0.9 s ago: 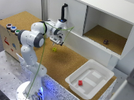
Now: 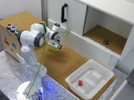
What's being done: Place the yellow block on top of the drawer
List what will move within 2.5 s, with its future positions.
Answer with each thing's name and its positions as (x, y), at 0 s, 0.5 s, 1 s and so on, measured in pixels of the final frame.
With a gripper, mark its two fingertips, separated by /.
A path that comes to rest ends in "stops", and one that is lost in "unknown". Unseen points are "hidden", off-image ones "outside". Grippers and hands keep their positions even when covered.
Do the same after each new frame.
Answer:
yellow block: (54, 50) (54, 50) (53, 49) (49, 39) (45, 30) (42, 21)
gripper: (57, 48)/(51, 45) (57, 48)/(51, 45) (55, 48)/(53, 46) (56, 39)/(53, 38) (50, 26)/(47, 26) (43, 19)/(41, 20)

